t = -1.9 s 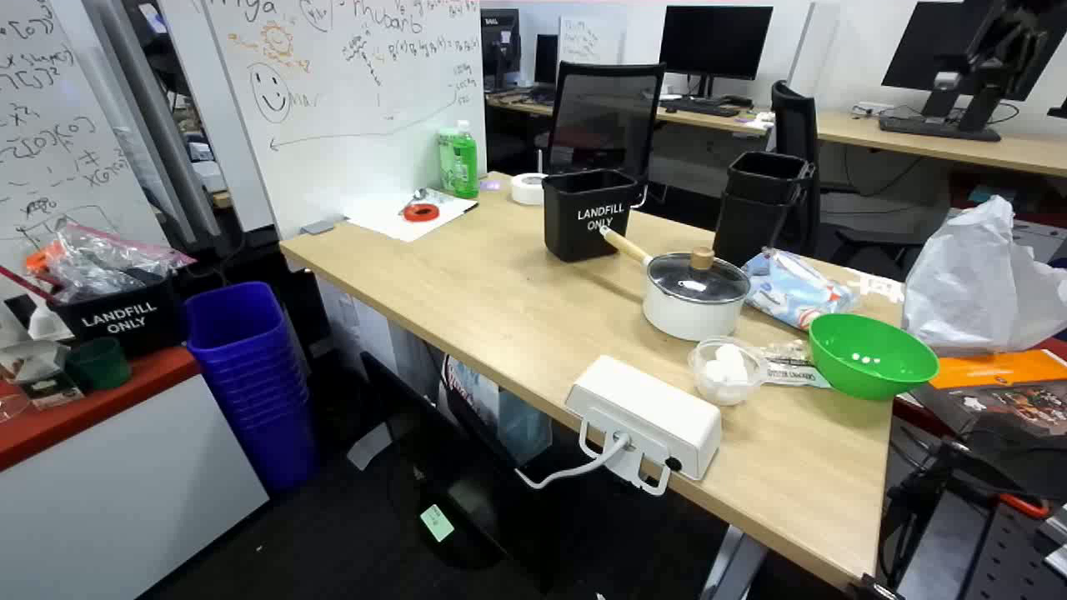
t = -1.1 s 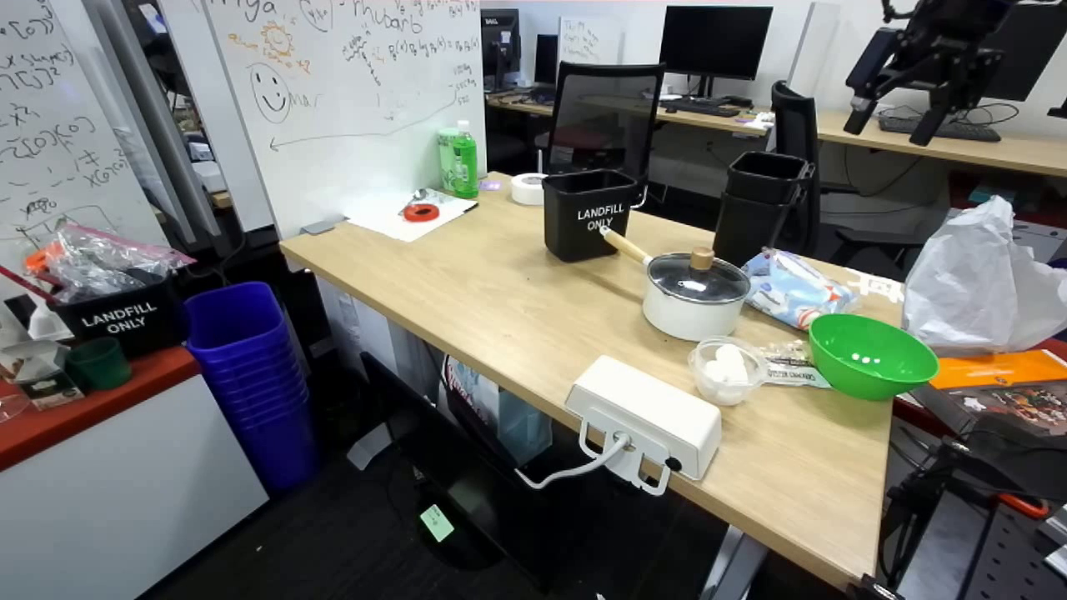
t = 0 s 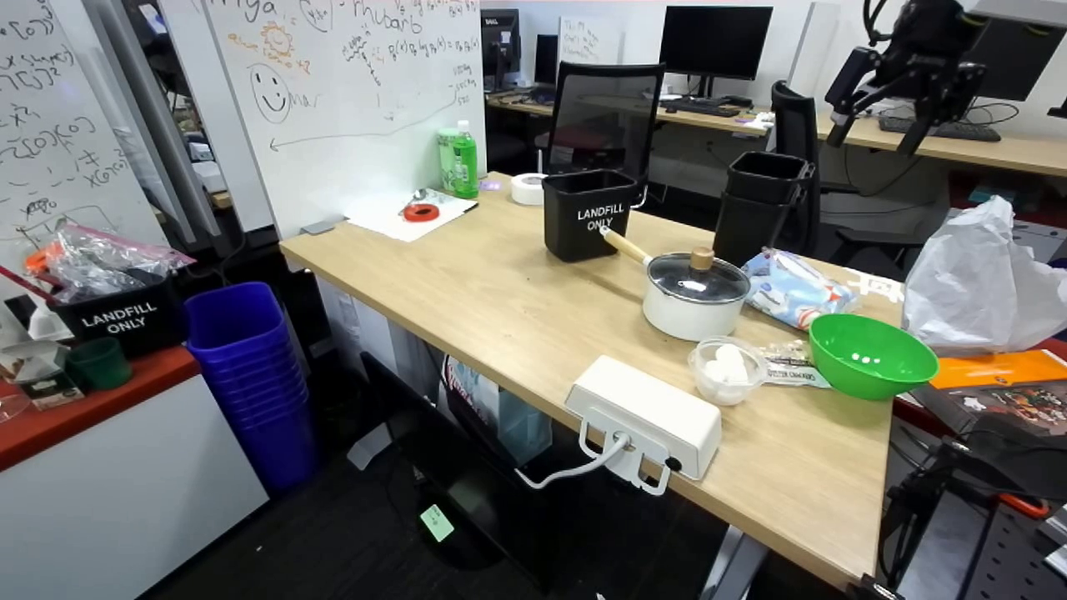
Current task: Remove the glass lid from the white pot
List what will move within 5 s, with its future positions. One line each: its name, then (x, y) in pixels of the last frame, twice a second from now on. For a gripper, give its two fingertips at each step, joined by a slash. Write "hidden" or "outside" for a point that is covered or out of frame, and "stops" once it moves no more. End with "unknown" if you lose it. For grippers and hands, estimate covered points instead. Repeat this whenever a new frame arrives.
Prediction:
glass lid with wooden knob: (699, 277) (699, 277) (699, 277) (699, 277) (699, 277) (699, 277) (699, 277) (699, 277) (699, 271) (708, 255) (734, 237)
gripper: (900, 152)/(836, 145) (852, 202)/(777, 194) (804, 237)/(737, 225) (765, 260)/(711, 245) (735, 262)/(696, 244) (722, 264)/(692, 244) (715, 269)/(690, 249) (708, 270)/(694, 258) (706, 268)/(695, 259) (706, 236)/(695, 227) (718, 210)/(704, 199)

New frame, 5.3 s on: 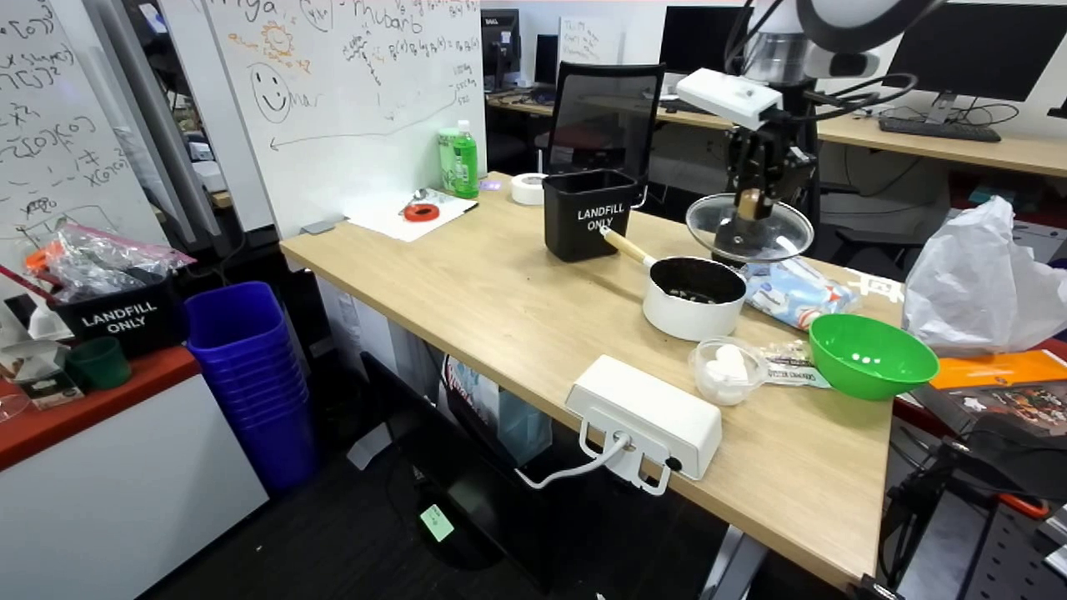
glass lid with wooden knob: (749, 227) (815, 289) (859, 345) (856, 350) (865, 381) (880, 422) (880, 425) (869, 449) (844, 459) (821, 463) (819, 462)
gripper: (759, 215)/(741, 204) (837, 279)/(808, 266) (877, 328)/(840, 314) (875, 332)/(837, 318) (879, 362)/(839, 349) (893, 402)/(852, 391) (893, 404)/(852, 394) (886, 432)/(846, 421) (856, 442)/(819, 430) (851, 443)/(802, 425) (869, 436)/(785, 407)

